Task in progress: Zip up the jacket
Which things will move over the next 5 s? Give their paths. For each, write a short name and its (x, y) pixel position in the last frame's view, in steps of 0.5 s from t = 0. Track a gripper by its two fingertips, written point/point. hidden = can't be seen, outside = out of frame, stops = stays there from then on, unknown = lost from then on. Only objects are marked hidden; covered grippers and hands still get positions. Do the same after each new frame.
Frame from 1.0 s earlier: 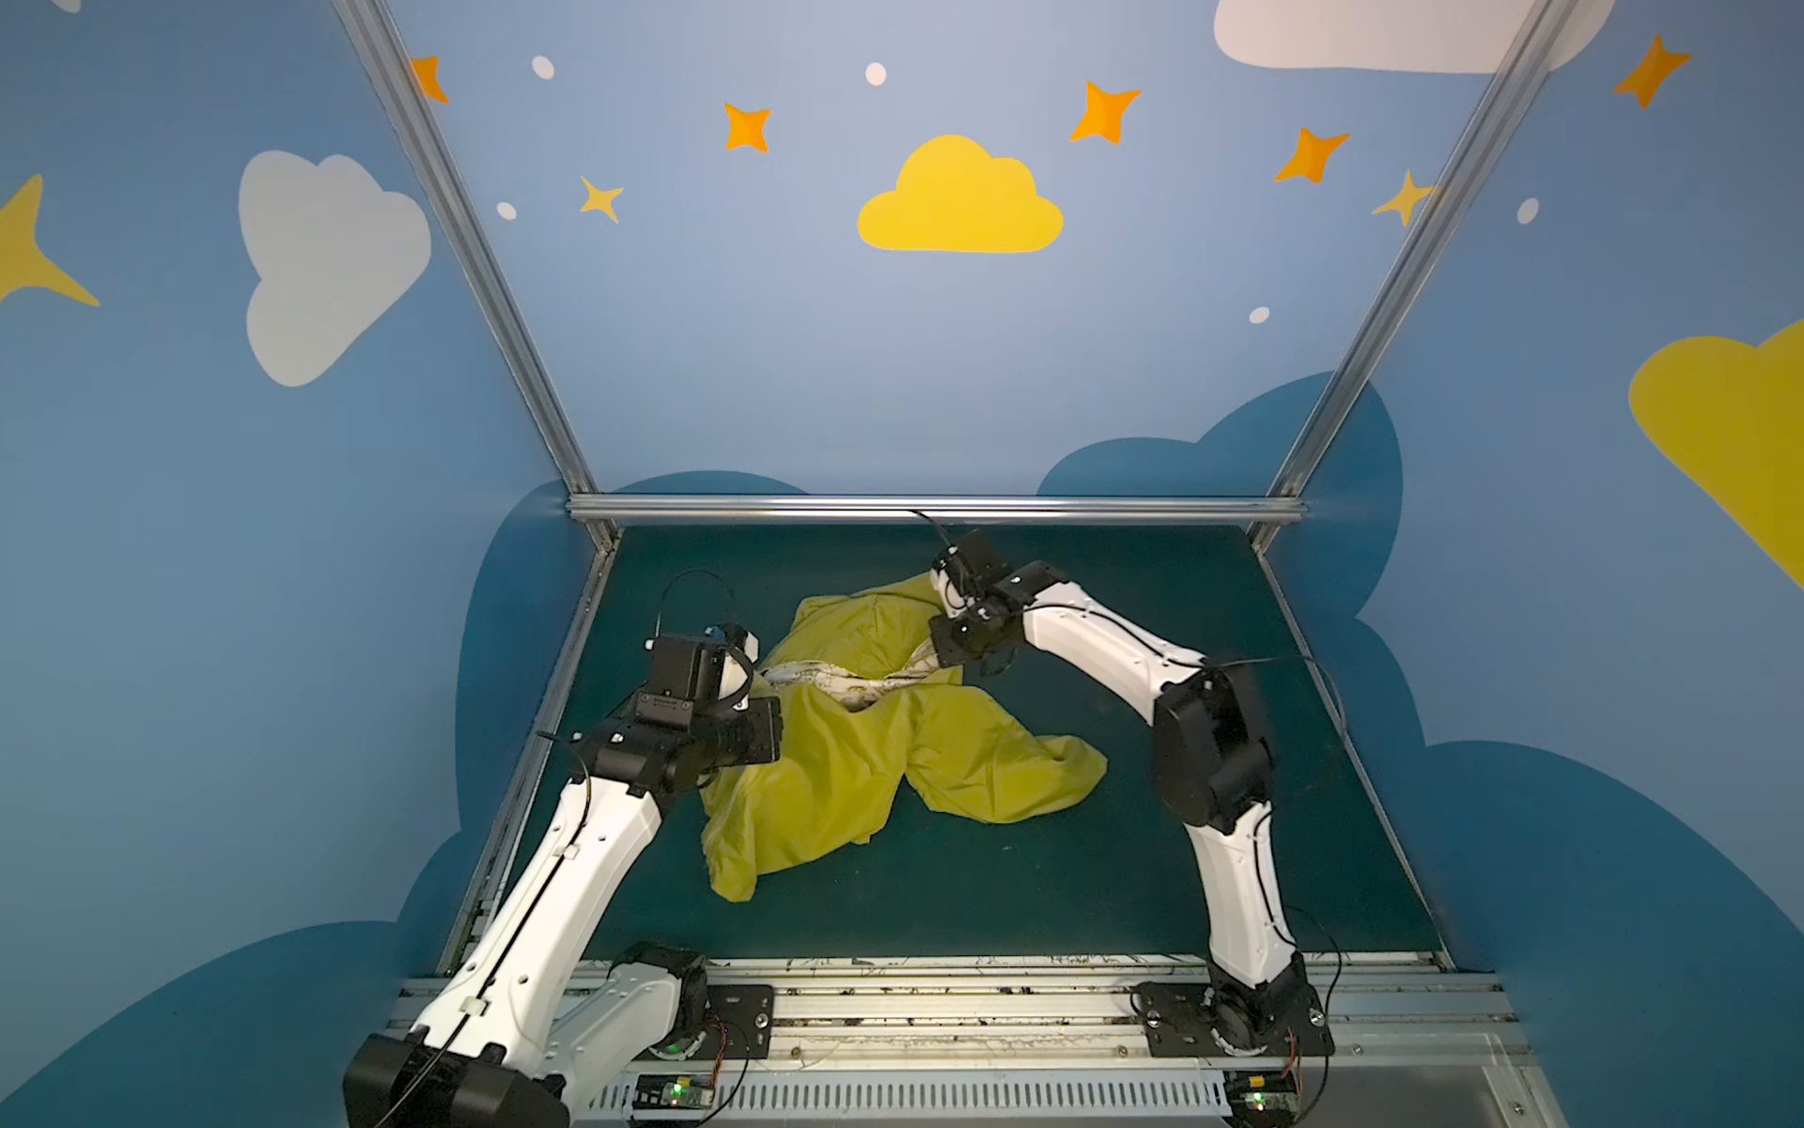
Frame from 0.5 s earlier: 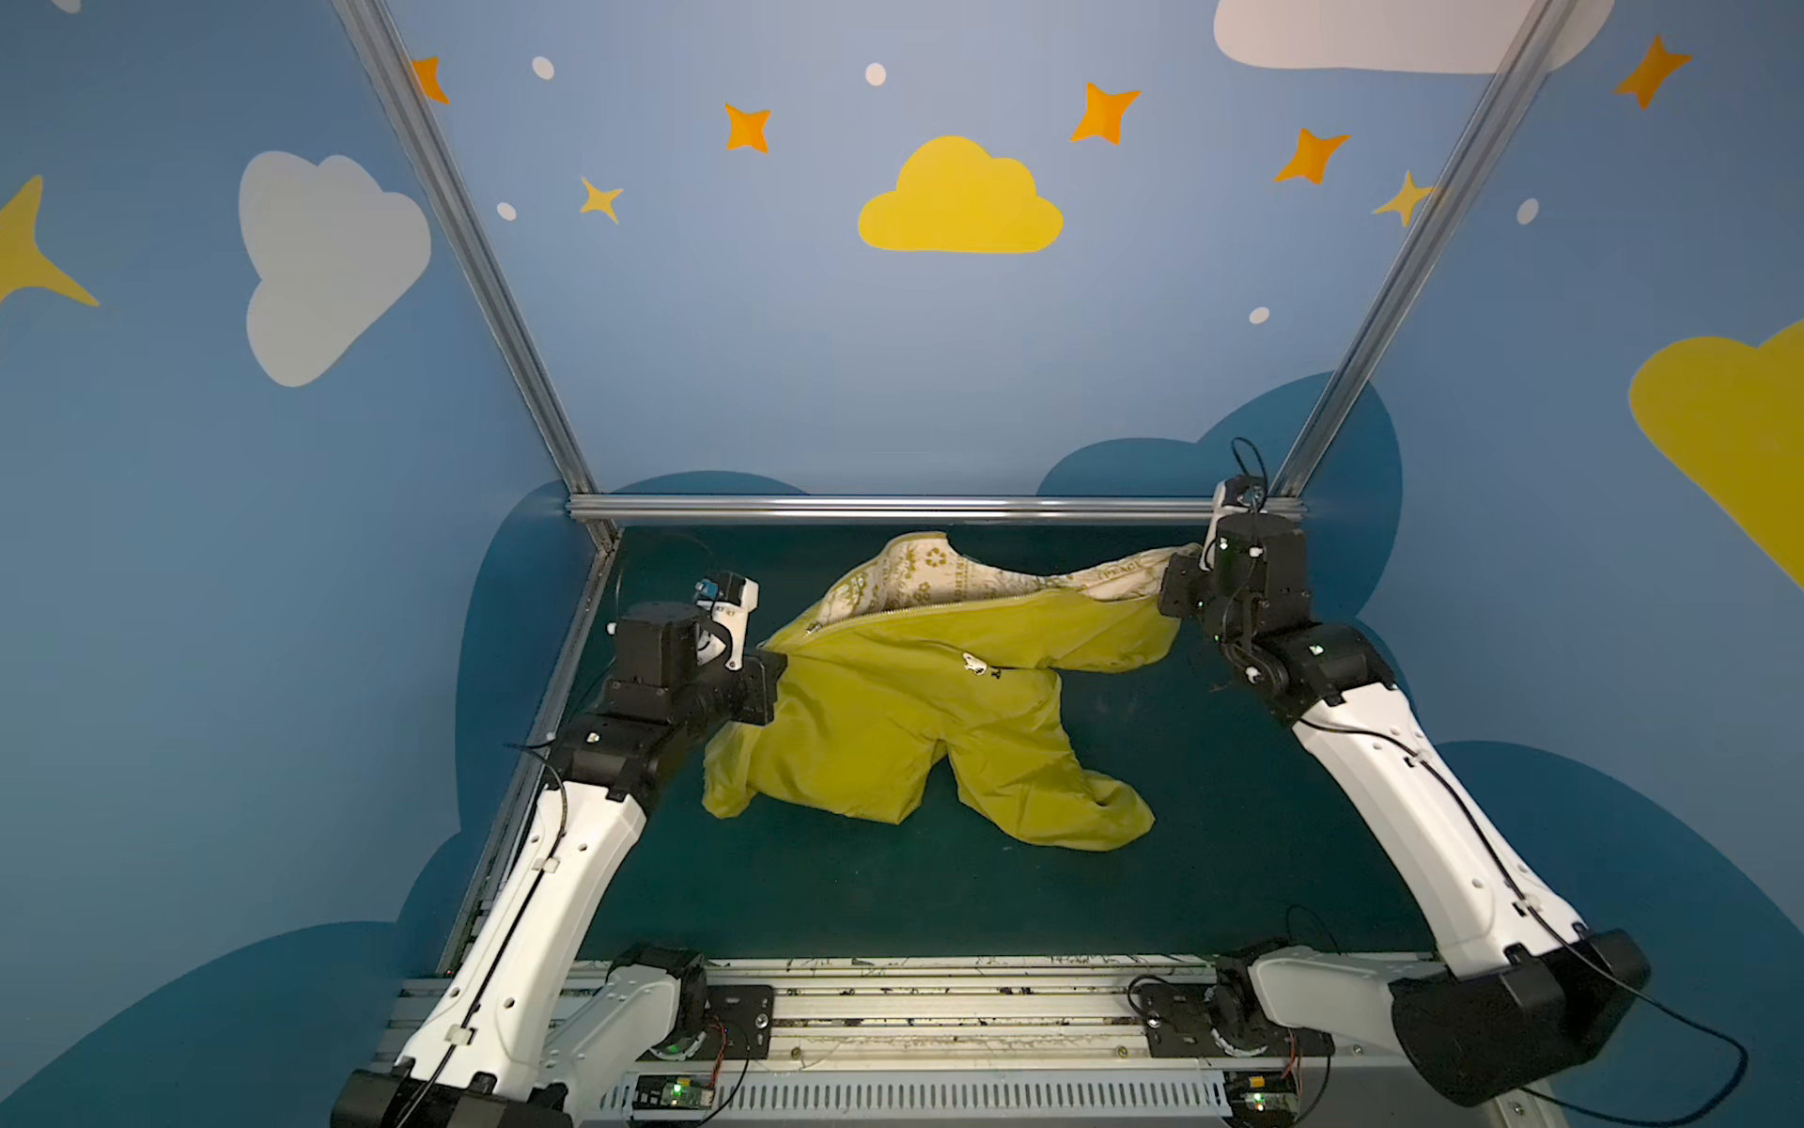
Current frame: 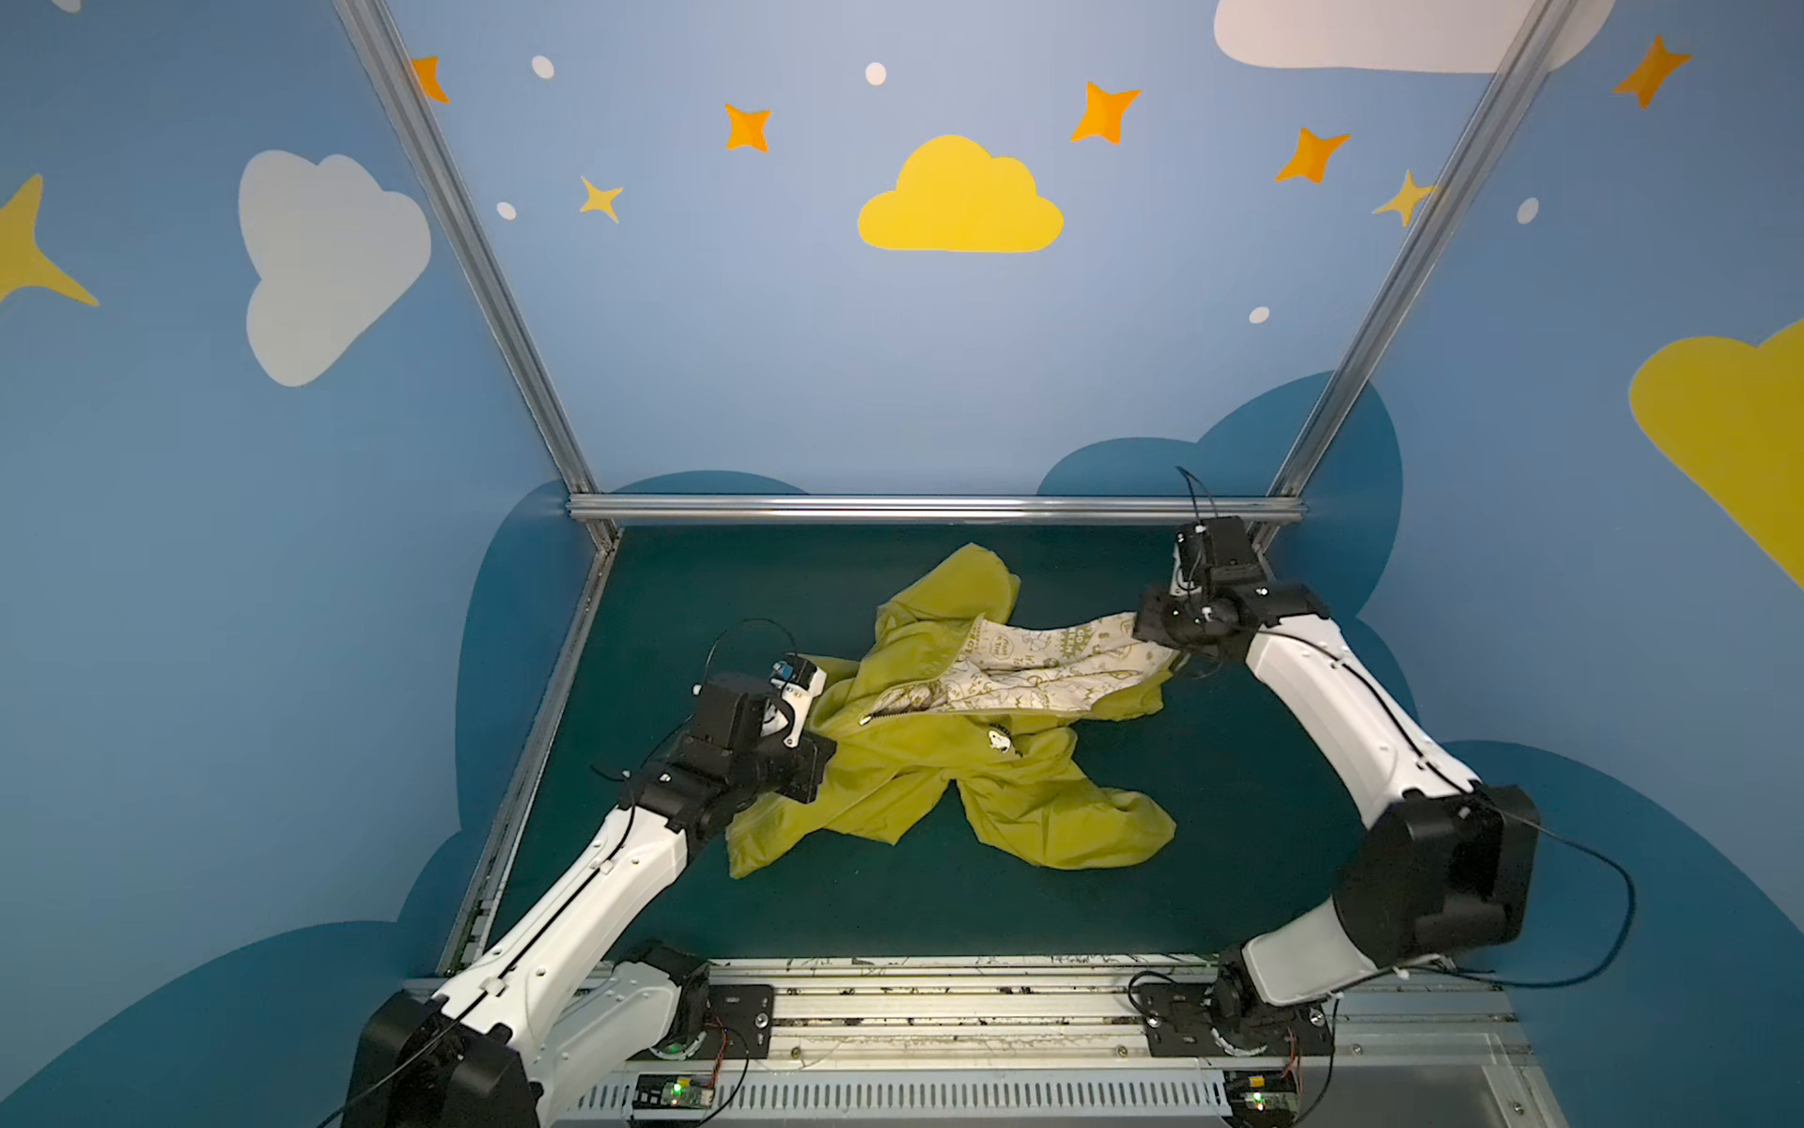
robot's left gripper: (832, 747)/(834, 747) (838, 761)/(864, 769) (861, 765)/(876, 770) (882, 757)/(885, 758) (880, 745)/(880, 745) (892, 744)/(892, 744) (894, 751)/(894, 751) (890, 748)/(890, 748) (888, 749)/(888, 749) (889, 753)/(895, 757) (877, 756)/(877, 756)
robot's right gripper: (1137, 620)/(1175, 630) (941, 701)/(960, 696) (914, 726)/(929, 721) (913, 727)/(927, 722) (911, 737)/(918, 734) (901, 739)/(906, 736) (897, 743)/(901, 738) (894, 747)/(896, 743) (894, 745)/(895, 744) (894, 740)/(896, 739) (922, 723)/(924, 722)

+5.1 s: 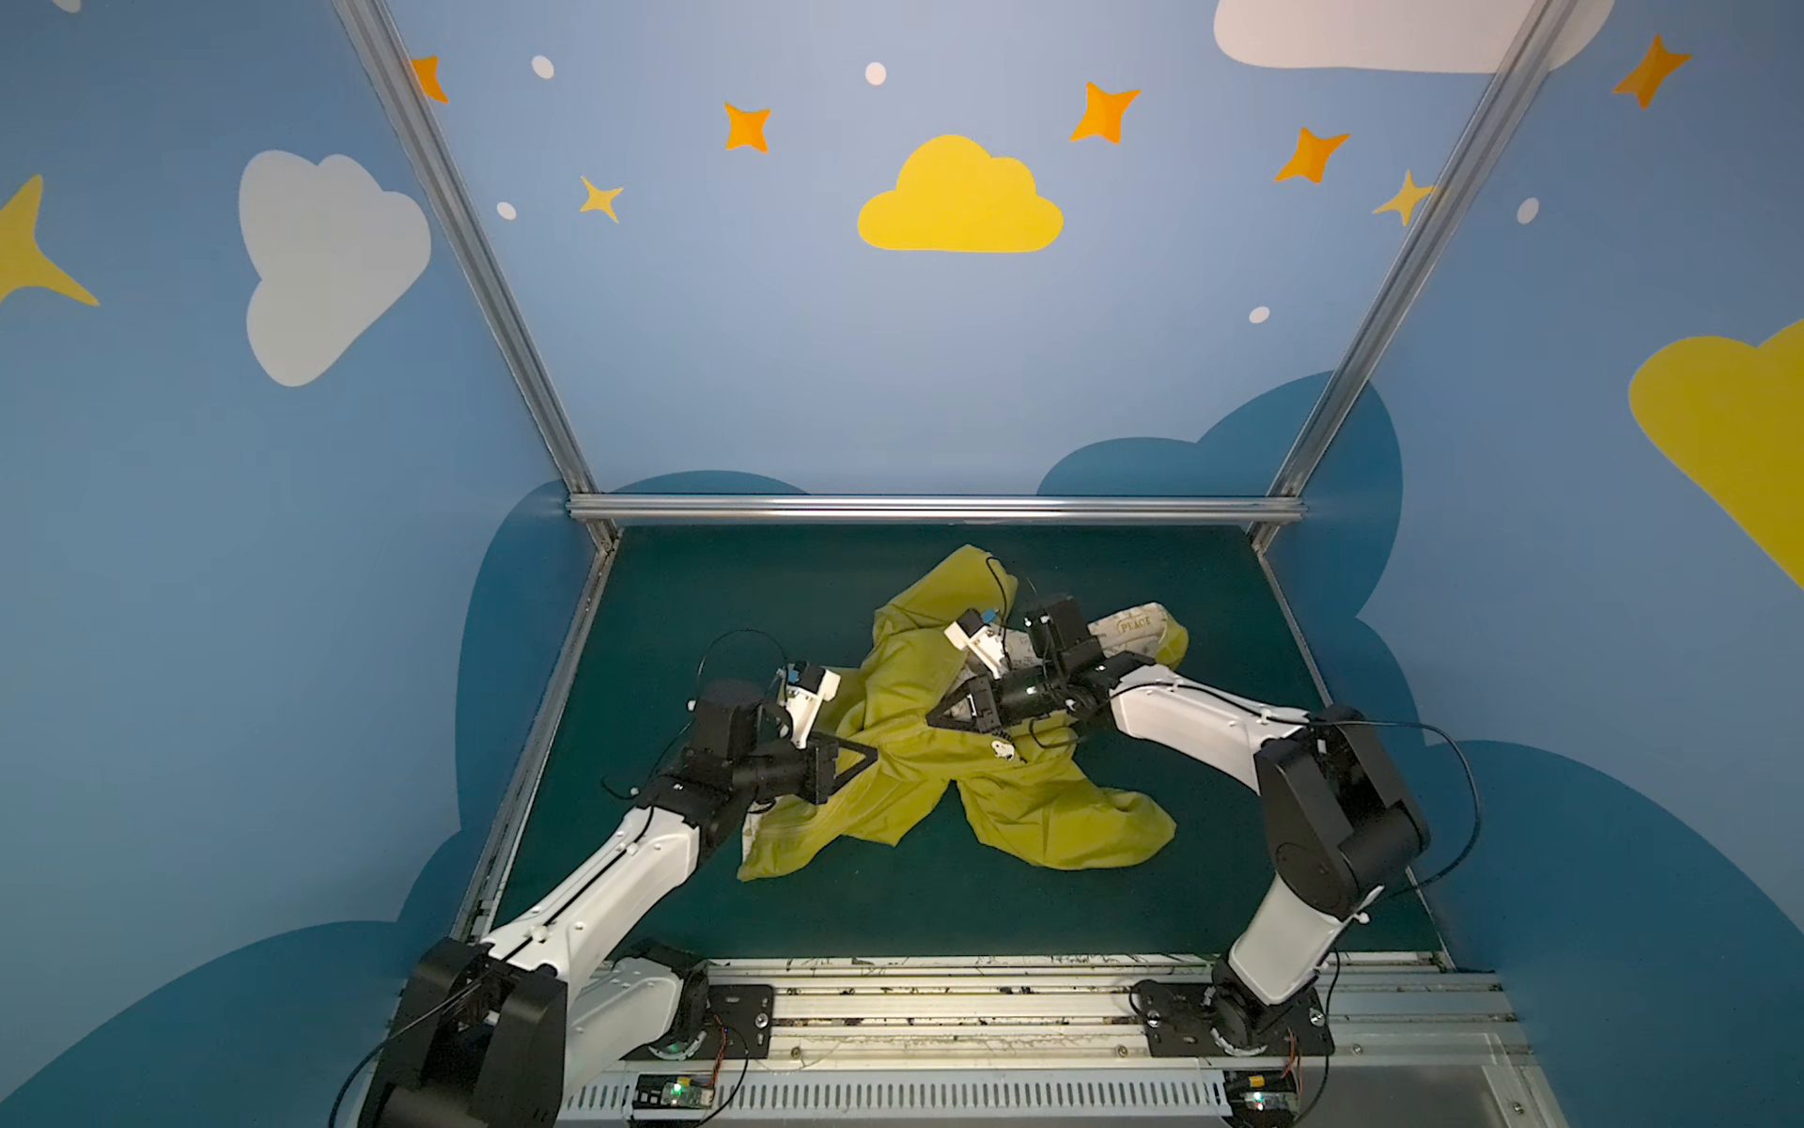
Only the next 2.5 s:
robot's left gripper: (873, 754)/(873, 754) (835, 731)/(835, 731) (814, 726)/(814, 726) (793, 691)/(818, 686) (657, 684)/(731, 661) (628, 743)/(698, 722)
robot's right gripper: (930, 719)/(933, 718) (989, 692)/(992, 693) (1047, 687)/(1051, 688) (1070, 672)/(1095, 681) (1143, 681)/(1201, 691) (1134, 695)/(1190, 697)

